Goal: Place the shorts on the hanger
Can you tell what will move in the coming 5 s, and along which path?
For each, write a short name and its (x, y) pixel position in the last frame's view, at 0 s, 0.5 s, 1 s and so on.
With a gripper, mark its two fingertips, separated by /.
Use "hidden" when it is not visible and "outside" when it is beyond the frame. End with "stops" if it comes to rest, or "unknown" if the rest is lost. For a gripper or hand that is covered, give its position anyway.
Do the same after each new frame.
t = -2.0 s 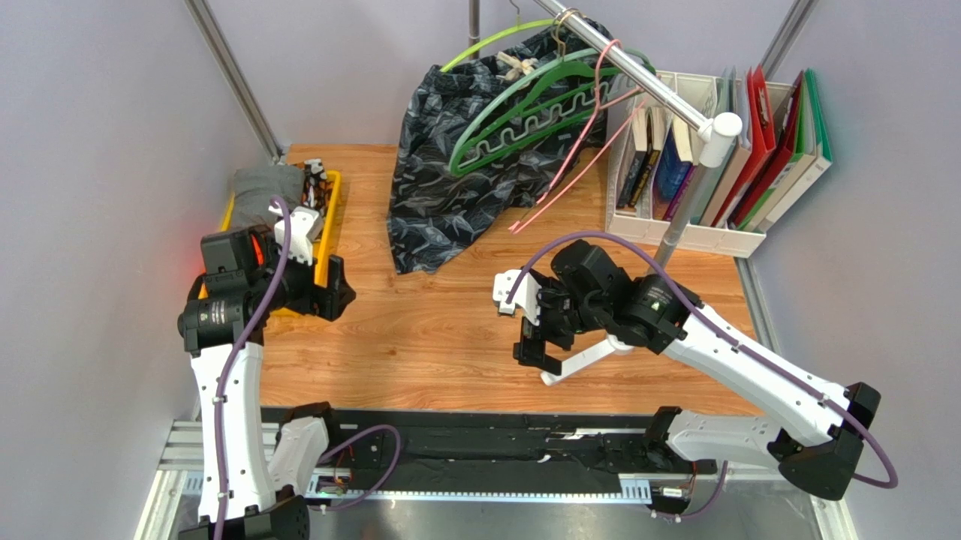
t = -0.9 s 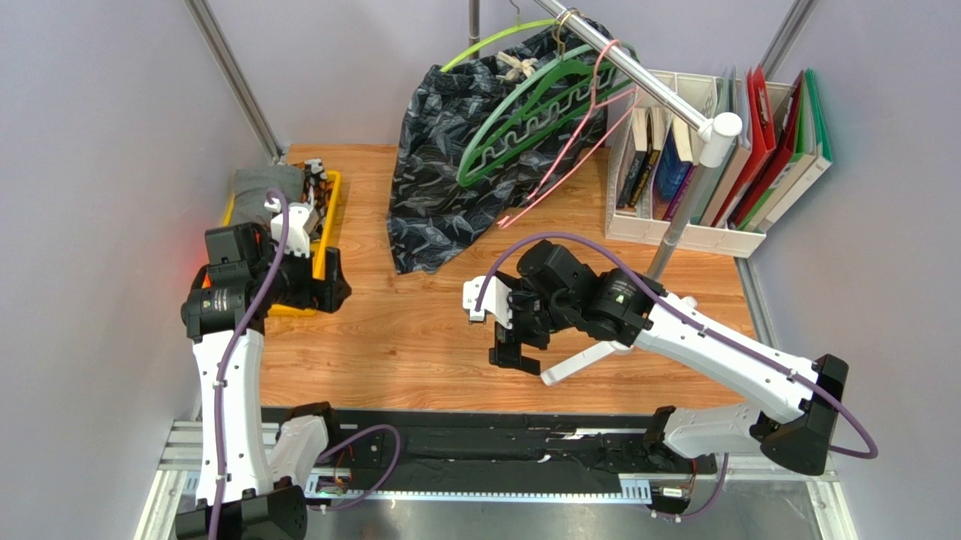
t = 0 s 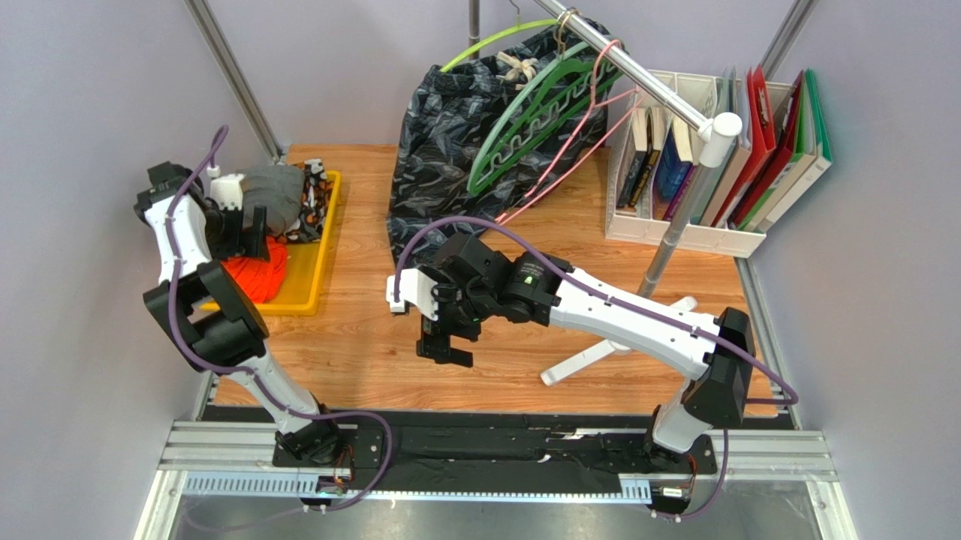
orange shorts: (252, 272) (252, 272) (271, 258) (388, 256) (392, 323) (395, 332) (396, 332) (394, 332) (392, 333) (388, 333) (384, 331)
pink wire hanger: (580, 141) (581, 142) (578, 140) (577, 139) (581, 141) (588, 134) (596, 124) (576, 143) (599, 133) (580, 140) (584, 138)
dark patterned shorts: (483, 149) (483, 149) (483, 149) (492, 139) (494, 142) (494, 143) (493, 139) (495, 131) stops
robot's left gripper: (231, 258)/(269, 258) (249, 281)/(249, 281) (268, 224)/(268, 224) (359, 207)/(359, 207) (353, 310)/(363, 321) (368, 283)/(381, 313) (359, 283)/(373, 307) (351, 270)/(371, 293) (354, 291)/(372, 321) (361, 292)/(364, 295) (358, 265)/(358, 265)
robot's right gripper: (438, 361)/(438, 311) (453, 377)/(457, 330) (454, 363)/(463, 319) (458, 364)/(468, 321) (473, 373)/(482, 333) (484, 353)/(505, 323) (470, 345)/(470, 345) (407, 295)/(407, 294) (389, 299)/(389, 299) (370, 300)/(370, 300) (381, 319)/(398, 283)

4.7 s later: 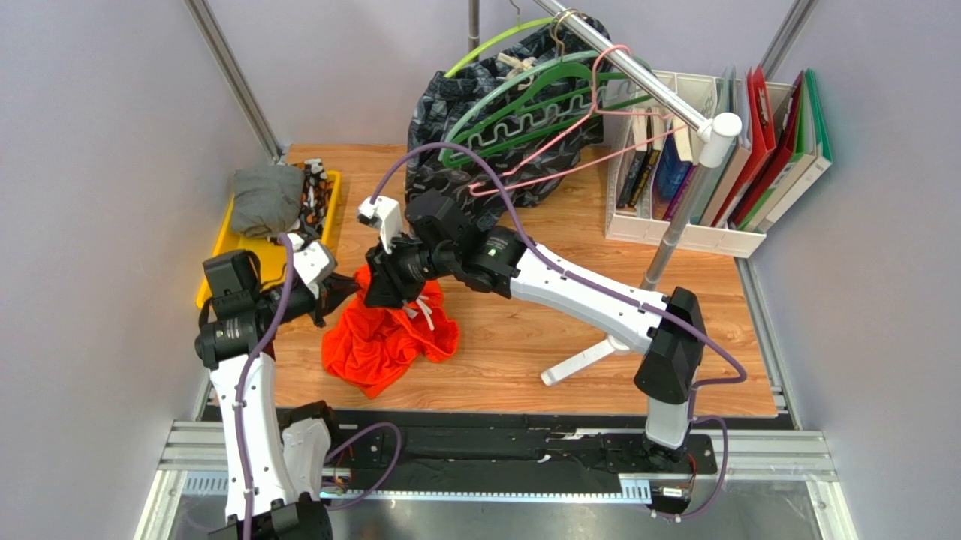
orange shorts: (386, 333) (382, 329) (381, 324) (384, 291) (396, 252) (405, 238) (405, 236) (401, 242) (387, 244) (372, 272) (401, 317)
robot's left gripper: (362, 283)/(362, 283) (355, 257)/(355, 257) (354, 254)/(354, 254) (345, 213)/(350, 219) (321, 228)/(354, 248) (392, 278)/(412, 314) (419, 256)/(426, 288) (370, 272)/(370, 272) (329, 283)/(329, 283) (261, 233)/(261, 233) (325, 258)/(325, 258)
robot's right gripper: (366, 303)/(371, 295) (393, 309)/(413, 268) (367, 285)/(389, 235) (363, 231)/(364, 229) (391, 153)/(394, 152) (381, 138)/(384, 138) (382, 136)/(385, 136) (388, 142)/(391, 142) (396, 134)/(399, 134) (407, 137)/(410, 136) (429, 234)/(433, 232)

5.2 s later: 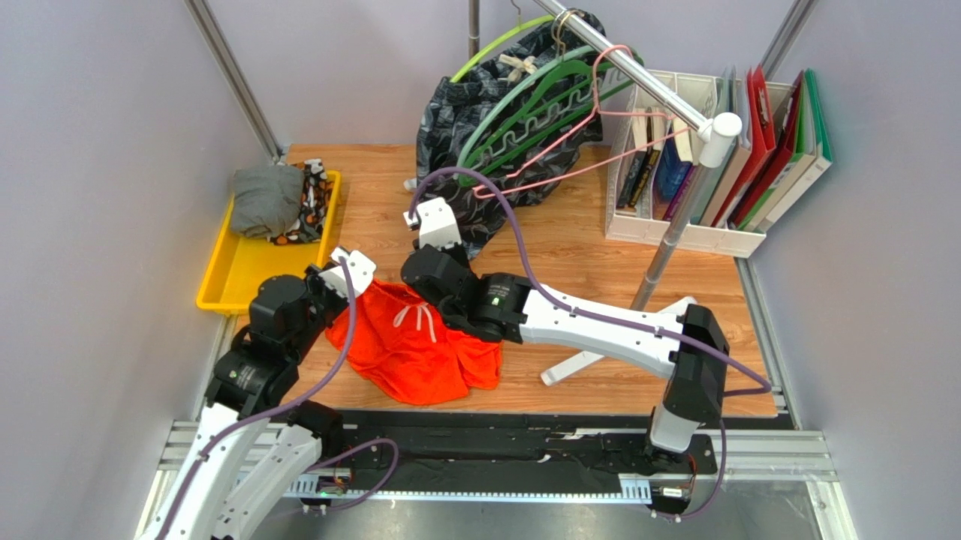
pink wire hanger: (586, 138) (583, 139) (583, 141) (583, 143) (584, 144) (591, 149) (616, 150) (592, 137) (539, 176) (452, 129) (428, 90)
dark green hanger: (548, 114) (545, 115) (544, 117) (544, 118) (548, 118) (560, 111) (566, 103) (561, 105) (551, 114) (546, 119) (544, 119)
robot's left gripper: (335, 274)/(335, 274) (357, 317)/(357, 317) (345, 280)/(363, 295) (376, 179)/(400, 208) (472, 174)/(489, 205) (552, 168)/(571, 199) (577, 187)/(577, 187) (554, 155)/(554, 155) (499, 215)/(499, 215) (371, 192)/(371, 192) (405, 130)/(405, 130)
robot's right gripper: (438, 255)/(446, 252) (423, 301)/(465, 278) (466, 327)/(491, 278) (537, 281)/(569, 244) (559, 241)/(594, 223) (582, 227)/(619, 210) (594, 225)/(632, 208) stops

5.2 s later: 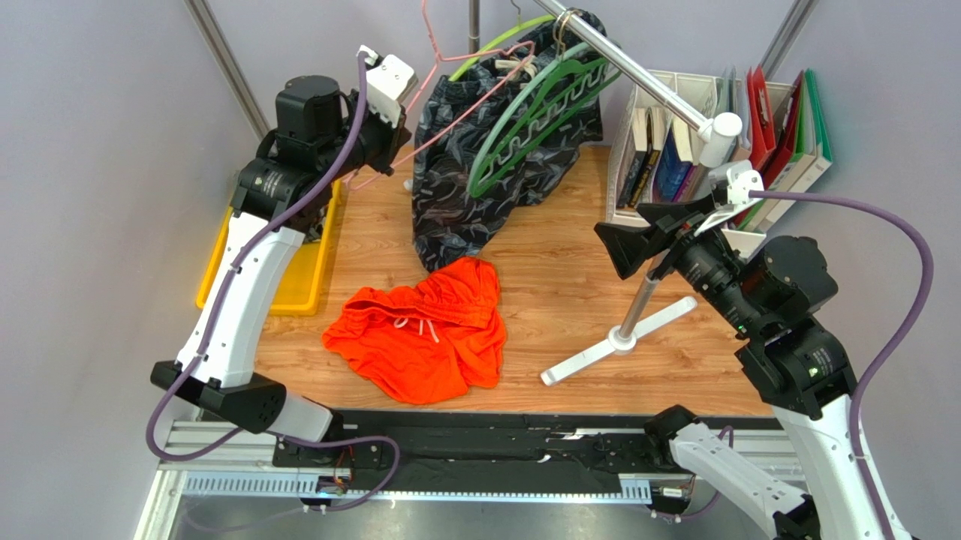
pink wire hanger: (441, 93) (492, 92) (497, 121) (438, 164) (410, 267) (426, 316) (432, 330) (428, 334) (431, 317) (434, 307) (435, 308)
dark green hanger: (544, 118) (562, 132) (605, 167) (612, 177) (607, 178) (614, 166) (622, 162) (621, 159) (617, 161) stops
pale green hanger: (538, 105) (554, 121) (587, 156) (583, 157) (589, 158) (589, 152) (578, 150) (585, 149) (576, 149) (576, 142) (573, 139)
robot's left gripper: (413, 133)/(413, 133) (463, 130)/(463, 130) (476, 165)/(476, 165) (387, 196)/(387, 196) (340, 307)/(340, 307) (361, 345)/(361, 345) (360, 354)/(360, 354) (353, 327)/(369, 364) (301, 256)/(345, 284) (337, 281)/(360, 289) (342, 299)/(360, 305)
robot's right gripper: (598, 223)/(637, 205) (597, 223)/(637, 205) (589, 225)/(627, 205) (581, 232)/(621, 196) (529, 248)/(554, 193) (444, 328)/(444, 264) (412, 335)/(410, 293) (405, 328)/(405, 327) (428, 311)/(428, 310) (455, 304)/(455, 304) (455, 310)/(455, 309)

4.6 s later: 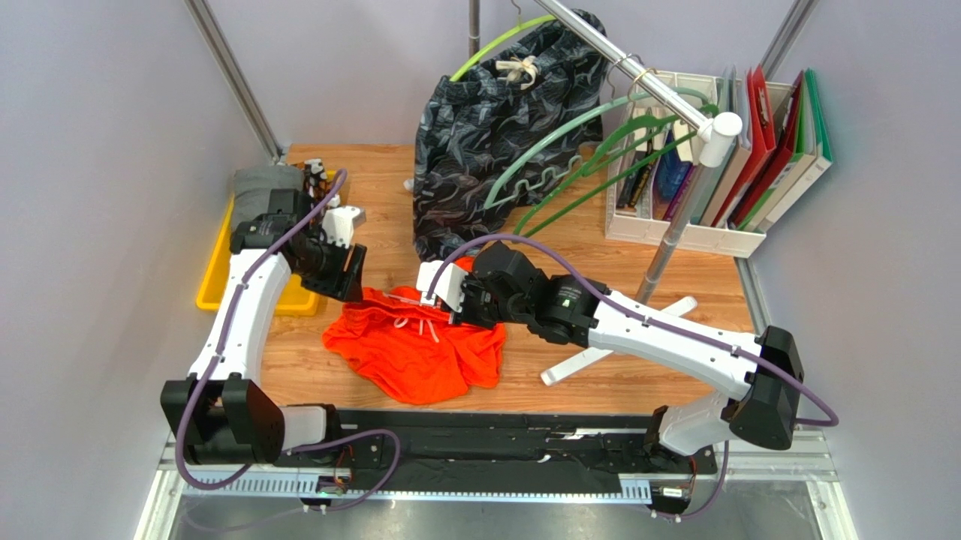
orange shorts: (422, 333) (422, 333) (422, 333) (422, 333) (421, 333) (418, 335) (416, 337) (408, 340) stops
pink wire hanger: (435, 306) (435, 309) (432, 309) (428, 309) (424, 308) (423, 307) (425, 303) (422, 302) (422, 300) (416, 287) (410, 276)
robot's left gripper: (340, 292)/(362, 299) (342, 298)/(358, 303) (345, 304)/(348, 305) (348, 304)/(348, 304) (360, 304)/(360, 304) (371, 302)/(371, 302) (347, 270)/(373, 308) (359, 292)/(365, 334) (372, 307)/(373, 310) stops
robot's right gripper: (454, 305)/(454, 304) (454, 311)/(454, 310) (447, 307)/(447, 306) (438, 306)/(438, 305) (433, 307)/(433, 306) (409, 307)/(408, 306) (408, 298)/(408, 297) (404, 298)/(404, 297) (401, 294)/(401, 293) (445, 311)/(449, 285) (450, 330)/(454, 313)

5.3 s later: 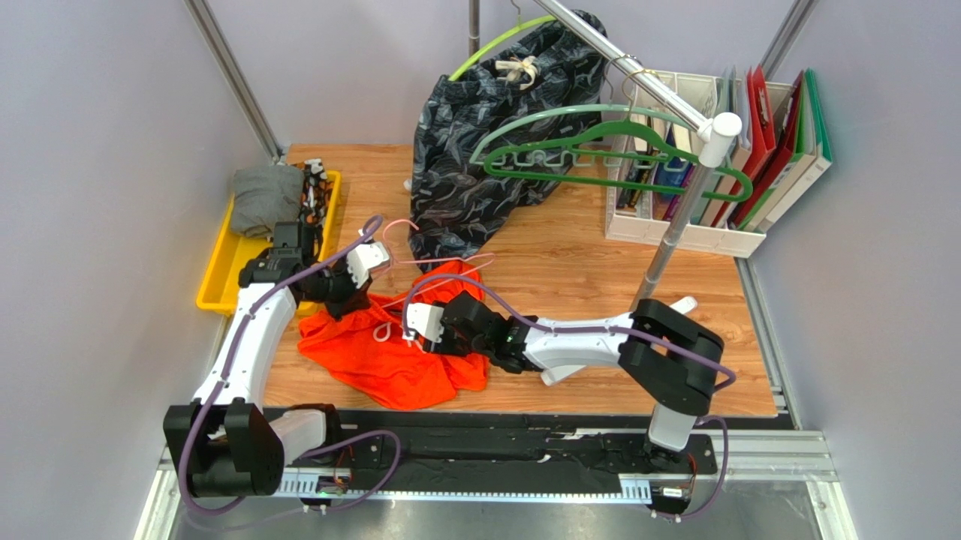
orange shorts: (401, 339) (401, 338) (402, 336) (402, 335) (401, 331) (398, 329) (389, 332) (382, 334) (381, 337) (384, 342) (386, 345)
pink wire hanger: (408, 276) (407, 276) (403, 273) (399, 266) (389, 265) (392, 282) (386, 297) (377, 301) (374, 302) (379, 305) (381, 307)
pale green hanger: (584, 129) (586, 128) (586, 127) (584, 129) (584, 127) (584, 127) (588, 125) (585, 128) (579, 133) (572, 140) (571, 144)
robot's left gripper: (369, 304)/(369, 304) (368, 306)/(368, 306) (367, 304)/(367, 304) (365, 299)/(365, 299) (356, 299)/(356, 299) (347, 312)/(347, 312) (331, 316)/(331, 316) (327, 318)/(327, 318) (334, 315)/(334, 315) (345, 317)/(345, 317) (352, 310)/(353, 316)
robot's right gripper: (443, 336)/(448, 316) (443, 318)/(446, 306) (449, 289)/(454, 276) (455, 303)/(463, 282) (477, 274)/(478, 274) (486, 277)/(487, 277) (482, 279)/(483, 279) (456, 283)/(456, 282) (441, 305)/(461, 282) (420, 313)/(429, 277) (408, 288)/(408, 287)

